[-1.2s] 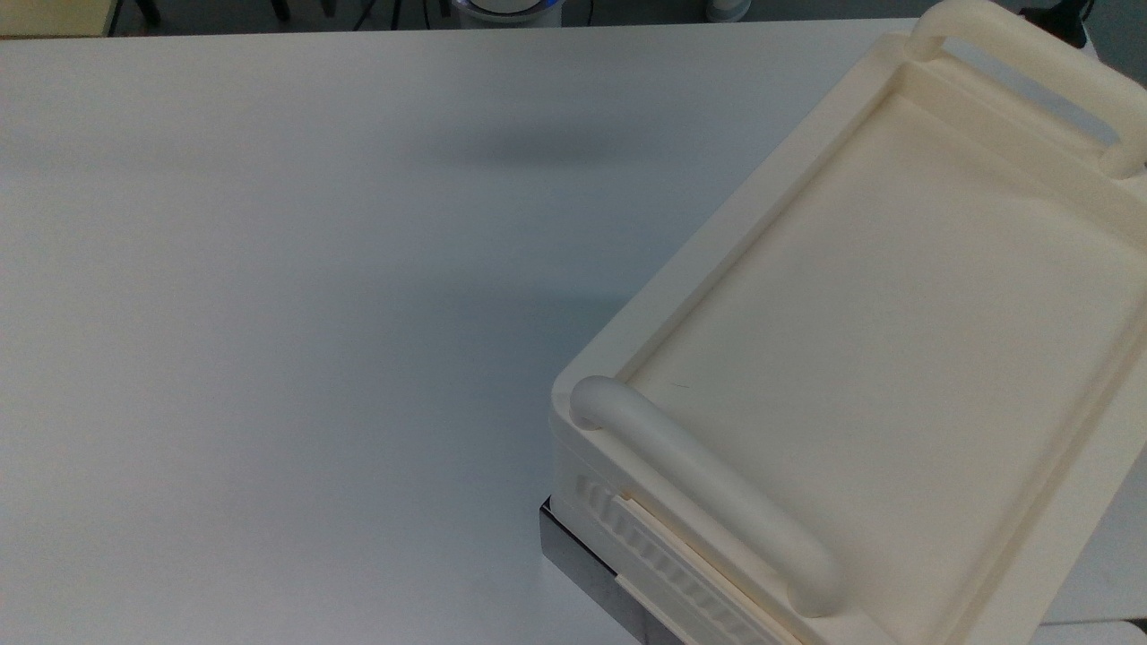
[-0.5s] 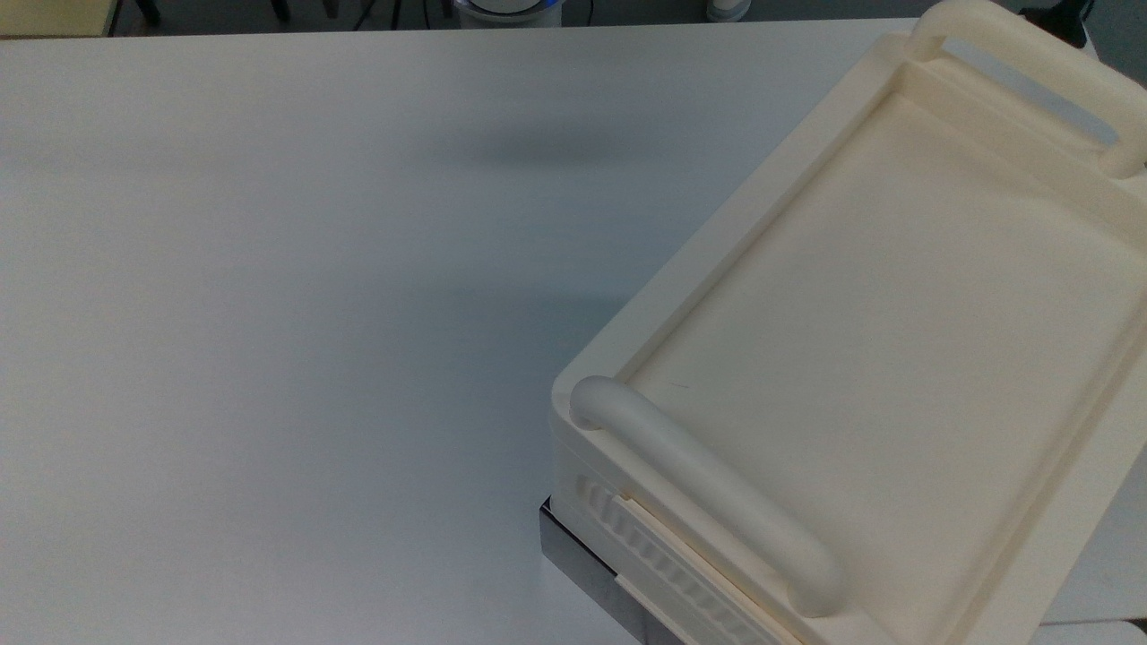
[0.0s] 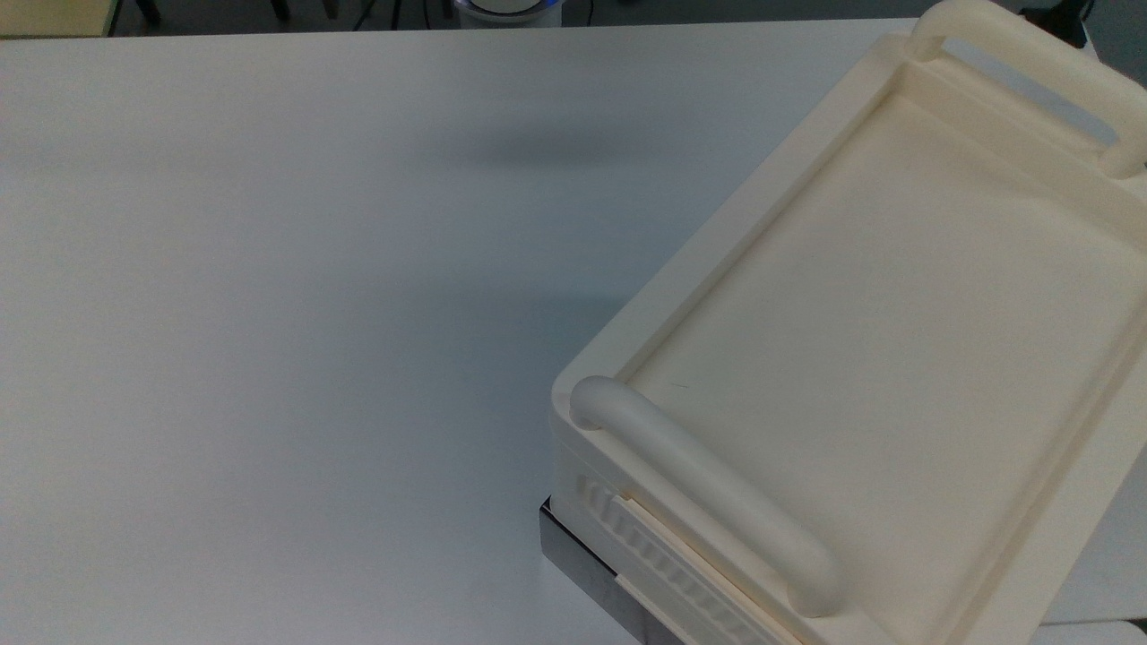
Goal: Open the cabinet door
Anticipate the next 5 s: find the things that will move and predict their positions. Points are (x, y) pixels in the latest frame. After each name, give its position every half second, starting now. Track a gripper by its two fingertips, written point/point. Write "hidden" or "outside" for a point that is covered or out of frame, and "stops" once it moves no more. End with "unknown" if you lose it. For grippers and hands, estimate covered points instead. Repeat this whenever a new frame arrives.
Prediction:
cream cabinet door with copper handle: hidden hidden hidden hidden hidden hidden hidden hidden hidden (668, 224) (583, 224)
gripper: (338, 6)/(444, 5) (342, 9)/(448, 6) (344, 19)/(448, 0) (412, 35)/(513, 7) (593, 71)/(669, 32) (724, 138)/(767, 115) (748, 158)/(791, 134) (785, 159)/(801, 150) (780, 155)/(796, 146) (686, 110)/(699, 103) (525, 96)/(546, 90)

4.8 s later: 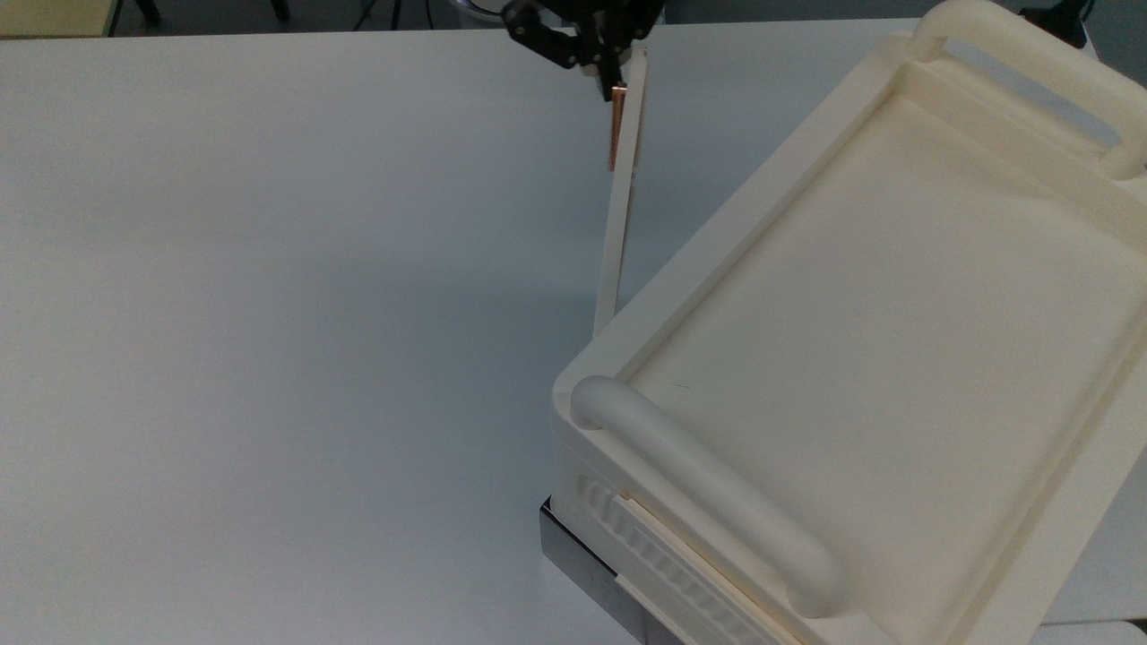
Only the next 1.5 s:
cream cabinet door with copper handle: (618, 219) (524, 236) (462, 271) (437, 294)
gripper: (605, 89)/(608, 87) (384, 103)/(434, 91) (185, 17)/(292, 3) outside

